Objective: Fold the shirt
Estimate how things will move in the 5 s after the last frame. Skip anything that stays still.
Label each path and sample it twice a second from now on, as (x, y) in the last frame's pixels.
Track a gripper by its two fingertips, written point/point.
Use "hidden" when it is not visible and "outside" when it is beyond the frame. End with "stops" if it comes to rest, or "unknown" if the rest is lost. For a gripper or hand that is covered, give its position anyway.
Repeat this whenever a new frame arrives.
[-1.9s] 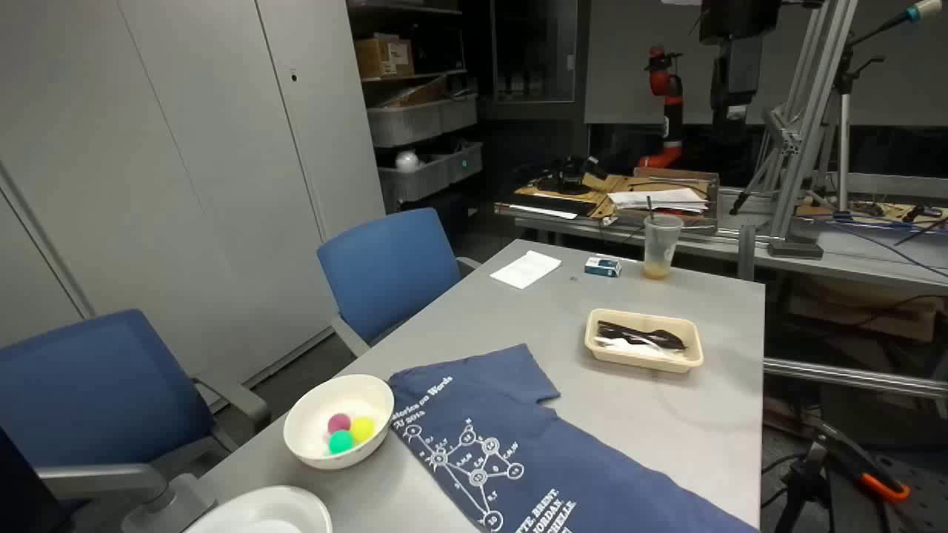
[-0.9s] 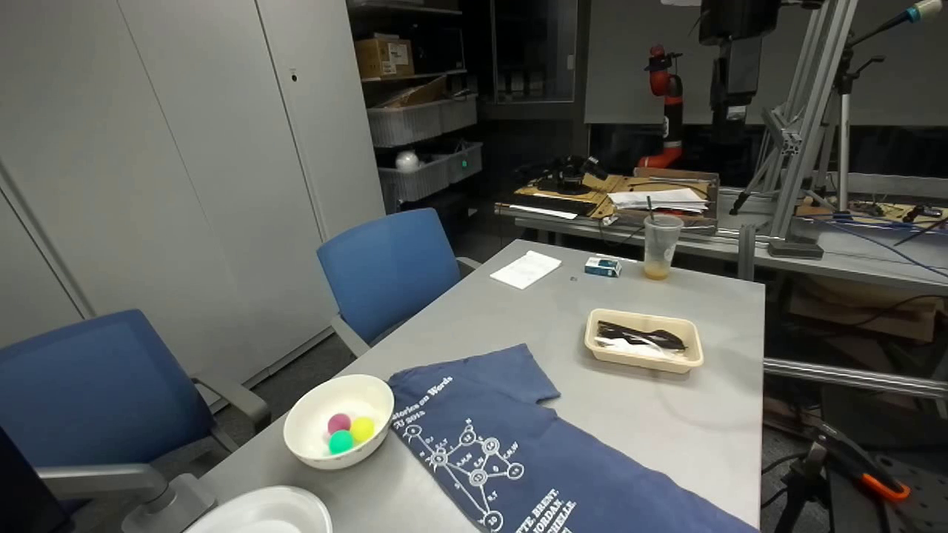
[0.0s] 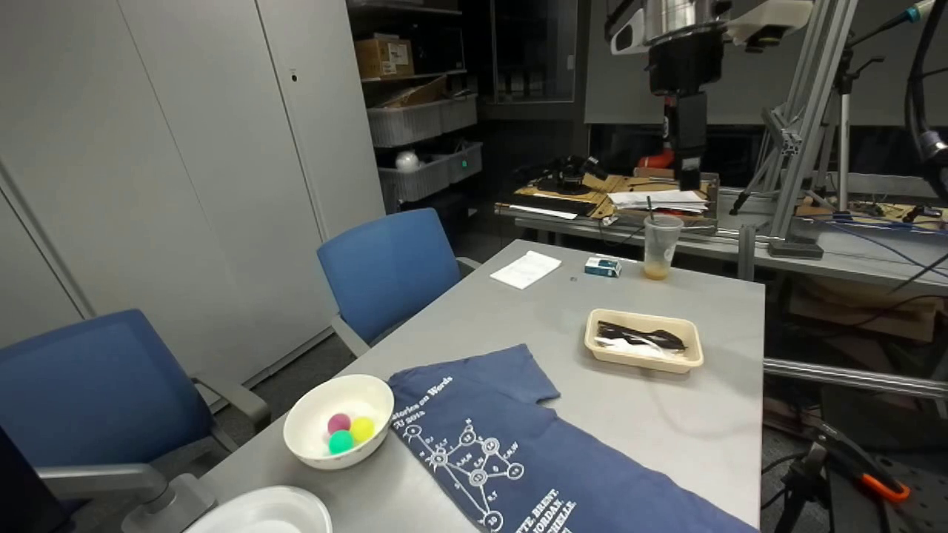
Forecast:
gripper: (684, 178)/(690, 189) (609, 241)/(600, 265) (597, 279)/(584, 307) (612, 297)/(599, 326) (664, 370)/(651, 403) (697, 416)/(684, 450) (701, 424)/(688, 459) (718, 465)/(706, 506) (730, 500)/outside (729, 507)/outside (715, 520)/(712, 529)

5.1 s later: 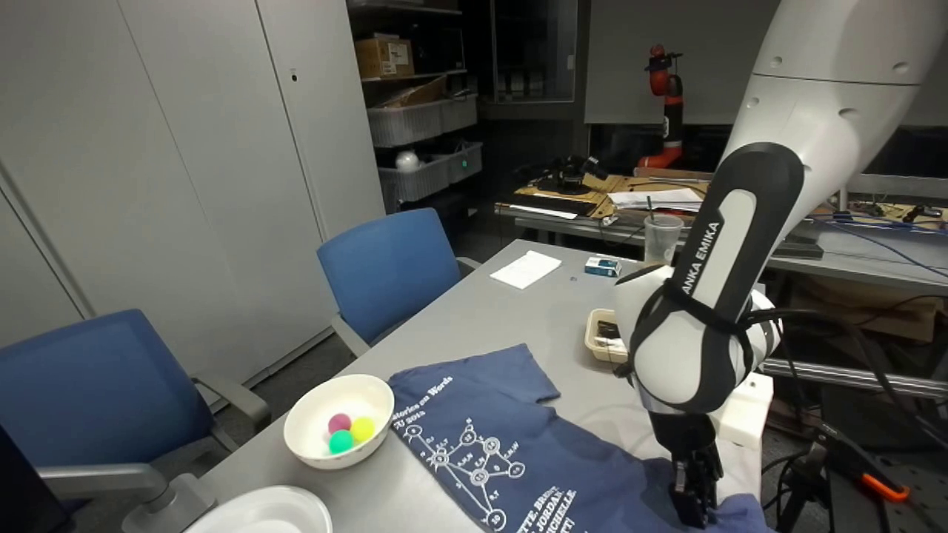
blue printed t-shirt: (548, 472) (551, 474) (564, 477) (558, 470) (527, 452) (504, 435) stops
gripper: (713, 521)/(711, 526) outside outside (678, 501)/(678, 501) (572, 411)/(572, 411) (524, 374)/(523, 375) (536, 376)/(515, 392) (556, 424)/(522, 456) (563, 441)/(528, 471) (557, 437)/(520, 465) (558, 448)/(512, 467)

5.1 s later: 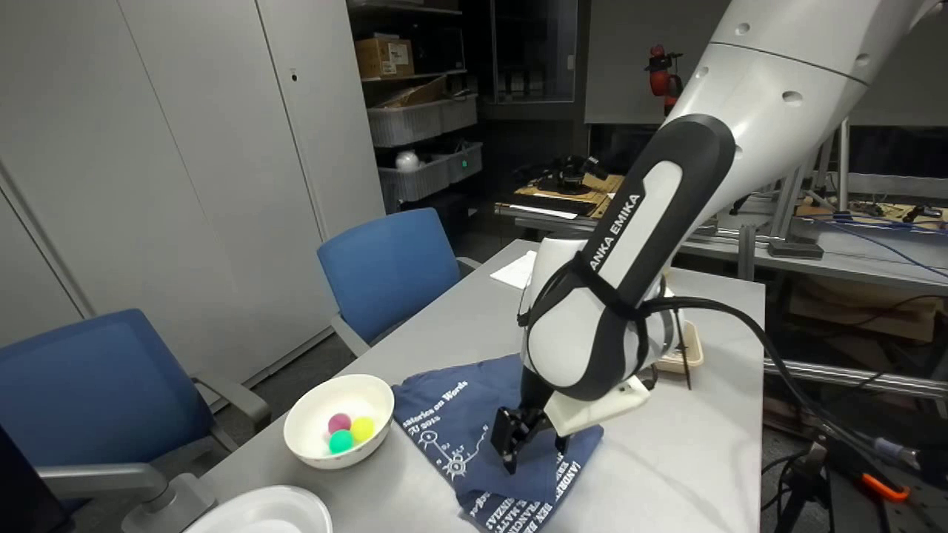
gripper: (559, 450)/(512, 469) (563, 474)/(511, 487) (553, 481)/(498, 481) (552, 493)/(495, 488) (553, 500)/(502, 496) (541, 502)/(518, 501) (529, 499)/(526, 499) (516, 443)/(513, 443) (483, 375)/(480, 376) (444, 378)/(441, 379) (434, 396)/(425, 401)

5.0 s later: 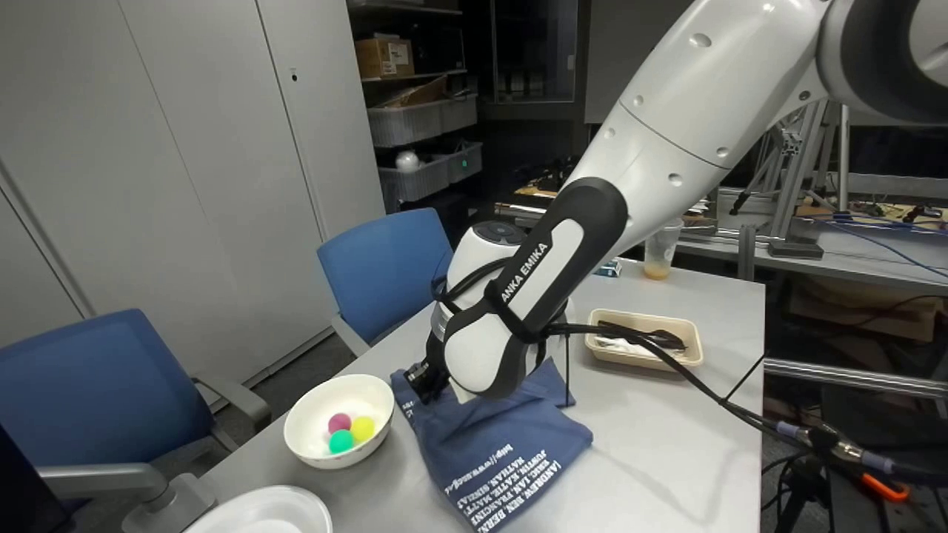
gripper: (434, 396)/(425, 401) (458, 377)/(430, 394) (486, 388)/(449, 414) (505, 368)/(471, 398) (506, 367)/(473, 398) (514, 358)/(487, 388) (522, 366)/(507, 395) (515, 374)/(501, 402) (505, 390)/(497, 405) (492, 397)/(491, 399) (469, 356)/(468, 358)

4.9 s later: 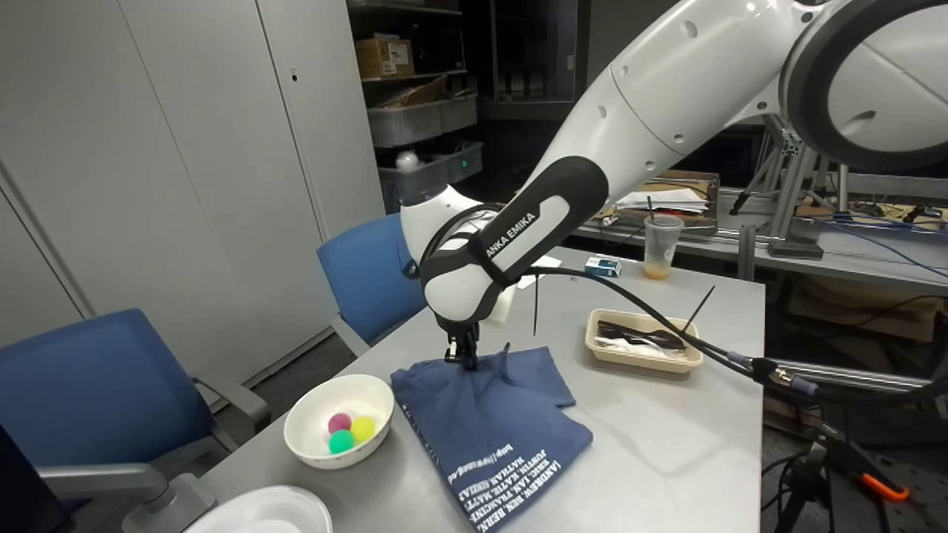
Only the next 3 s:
gripper: (475, 365)/(474, 367) (470, 352)/(467, 362) (457, 340)/(442, 369) (433, 335)/(402, 369) (453, 343)/(414, 380) (517, 349)/(479, 390) (564, 345)/(531, 393)

